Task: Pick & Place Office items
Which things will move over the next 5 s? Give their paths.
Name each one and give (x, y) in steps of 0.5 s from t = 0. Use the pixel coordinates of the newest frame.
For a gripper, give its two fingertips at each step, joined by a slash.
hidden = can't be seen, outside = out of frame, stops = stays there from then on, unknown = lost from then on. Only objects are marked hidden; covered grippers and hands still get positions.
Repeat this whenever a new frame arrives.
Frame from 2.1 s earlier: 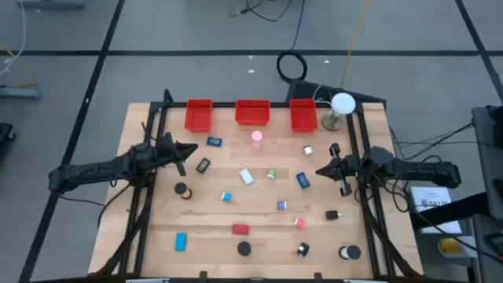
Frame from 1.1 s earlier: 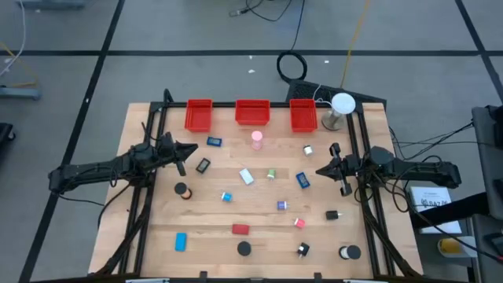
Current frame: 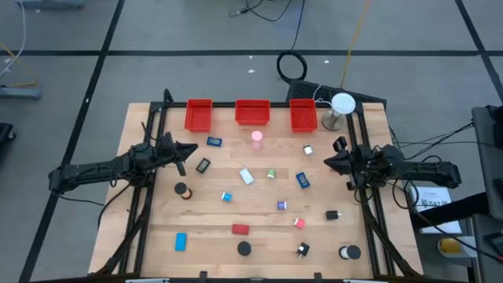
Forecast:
robot's right gripper: (322, 164)/(322, 164) (317, 152)/(317, 152) (298, 147)/(298, 147) (276, 152)/(276, 152) (274, 159)/(274, 159) (256, 159)/(256, 159) (251, 154)/(251, 154) (263, 142)/(263, 142) (260, 132)/(266, 125) (255, 138)/(264, 126) (252, 139)/(261, 127)

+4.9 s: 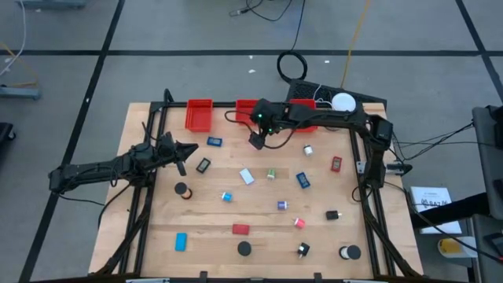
small bottle with pink cap: hidden hidden hidden (265, 119) (291, 108) (302, 108) (307, 109) hidden hidden hidden (308, 109)
robot's right gripper: (251, 137)/(260, 125) (253, 139)/(261, 128) (255, 137)/(259, 129) (259, 127)/(264, 120) (293, 98)/(300, 92) (300, 105)/(307, 99) (302, 104)/(309, 98) (304, 103)/(313, 96) (300, 102)/(304, 98) (291, 125)/(291, 125) (285, 132)/(285, 132)

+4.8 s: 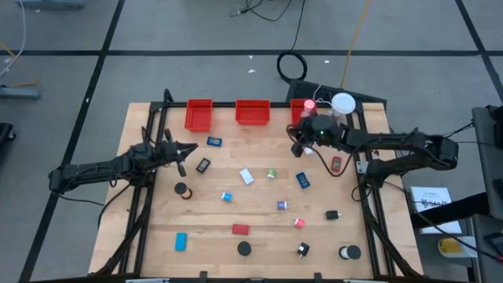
black rectangular eraser: (203, 165) (203, 165) (203, 165) (203, 165) (203, 165) (203, 165) hidden hidden hidden hidden (246, 110)
robot's left gripper: (198, 144)/(199, 145) (195, 140)/(195, 141) (208, 140)/(208, 140) (208, 149)/(209, 149) (201, 154)/(210, 159) (202, 160)/(211, 164) (201, 165)/(211, 169) (204, 166)/(209, 169) (232, 138)/(236, 143) (251, 106)/(256, 108) (246, 106)/(251, 107)

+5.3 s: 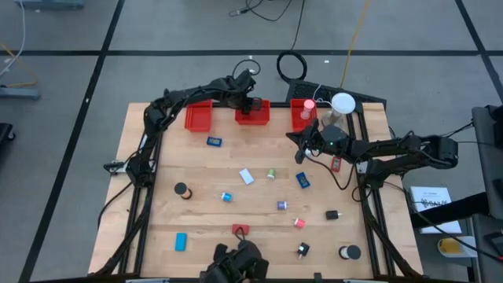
robot's left gripper: (244, 106)/(250, 107) (243, 107)/(250, 108) (243, 110)/(250, 111) (240, 106)/(249, 109) (257, 127)/(259, 130) (253, 146)/(253, 147) (252, 153)/(252, 154) stops
robot's right gripper: (286, 134)/(286, 134) (286, 134)/(286, 134) (286, 134)/(286, 134) (285, 135)/(285, 135) (284, 141)/(284, 141) (282, 150)/(282, 149) (309, 179)/(310, 177) (332, 210)/(336, 199) (335, 219)/(337, 205) (335, 218)/(335, 207) (328, 214)/(329, 209)

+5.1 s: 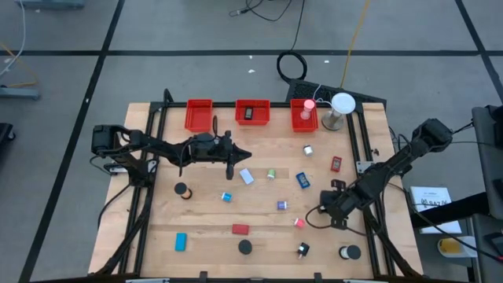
black charger plug: (323, 209) (303, 193) (271, 166) (252, 155) (245, 155) (244, 156) (242, 154) (239, 149) (236, 150) (237, 156) hidden
robot's left gripper: (252, 154)/(252, 155) (243, 148)/(243, 149) (235, 147)/(235, 148) (233, 152)/(234, 156) (237, 147)/(243, 160) (240, 150)/(244, 160) (241, 151)/(244, 158) (237, 147)/(237, 152) (235, 149)/(234, 153) (235, 154)/(233, 158) (234, 147)/(233, 157)
robot's right gripper: (327, 214)/(327, 208) (310, 201)/(310, 196) (269, 161)/(270, 155) (254, 158)/(254, 153) (249, 159)/(249, 153) (247, 159)/(247, 153) (245, 160)/(245, 153) (249, 153)/(247, 139) (239, 157)/(238, 144) (237, 161)/(236, 152) (240, 157)/(239, 149)

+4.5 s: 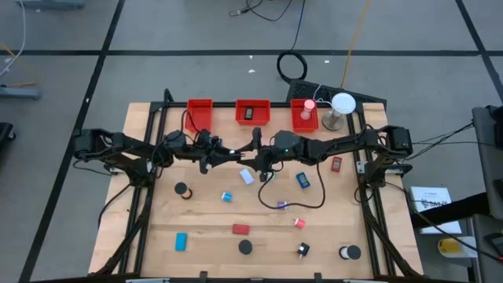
black charger plug: (237, 156) hidden hidden hidden hidden hidden (245, 149) stops
robot's left gripper: (235, 154)/(233, 158) (234, 147)/(233, 157) (221, 137)/(223, 144) (215, 138)/(216, 139) (216, 139)/(216, 139) (216, 141)/(217, 141) (220, 145)/(220, 145) (229, 143)/(230, 146) (242, 139)/(246, 151) (245, 140)/(247, 152) (246, 143)/(247, 153)
robot's right gripper: (237, 161)/(236, 152) (240, 157)/(239, 149) (243, 151)/(244, 144) (243, 151)/(243, 144) (244, 153)/(245, 146) (243, 154)/(243, 144) (252, 146)/(253, 142) (271, 148)/(271, 148) (276, 153)/(276, 153) stops

